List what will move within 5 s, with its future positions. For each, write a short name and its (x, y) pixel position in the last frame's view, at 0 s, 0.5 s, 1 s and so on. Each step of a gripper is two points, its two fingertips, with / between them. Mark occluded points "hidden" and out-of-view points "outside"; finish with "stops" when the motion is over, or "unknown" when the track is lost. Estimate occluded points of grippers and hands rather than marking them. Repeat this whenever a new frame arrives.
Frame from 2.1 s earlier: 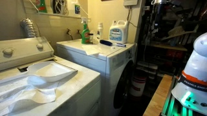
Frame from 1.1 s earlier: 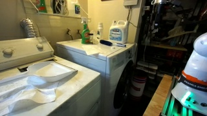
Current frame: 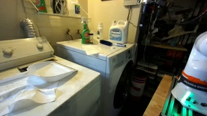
gripper: (143, 30)/(140, 31) (132, 33)/(127, 34) (124, 37)/(119, 39) (123, 38)/(118, 39) (122, 39)/(117, 40) (121, 41)/(116, 43) (120, 44)/(115, 45) (118, 45)/(113, 46) (115, 46)/(112, 46) stops

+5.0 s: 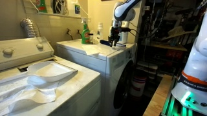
small white bottle cap: (114, 48) (114, 48) (114, 48) (121, 35) (127, 23) (130, 20) (130, 19) (129, 19) (129, 20) stops
gripper: (115, 46)/(111, 47) (115, 47)/(111, 48) (114, 47)/(112, 48) (120, 36)/(117, 37) (130, 23)/(126, 23) (132, 20)/(129, 20) (132, 18)/(129, 17) (131, 19)/(128, 19) (131, 19)/(128, 19) (130, 19)/(127, 19) (130, 20)/(126, 20)

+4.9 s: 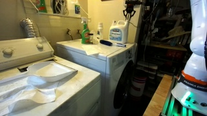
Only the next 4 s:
gripper: (130, 20)/(126, 20) (129, 20)/(126, 20) (129, 20)/(126, 20) (129, 20)/(126, 20) (131, 20)/(125, 20) (131, 18)/(123, 17) (132, 10)/(125, 10) (133, 10)/(126, 9) unknown

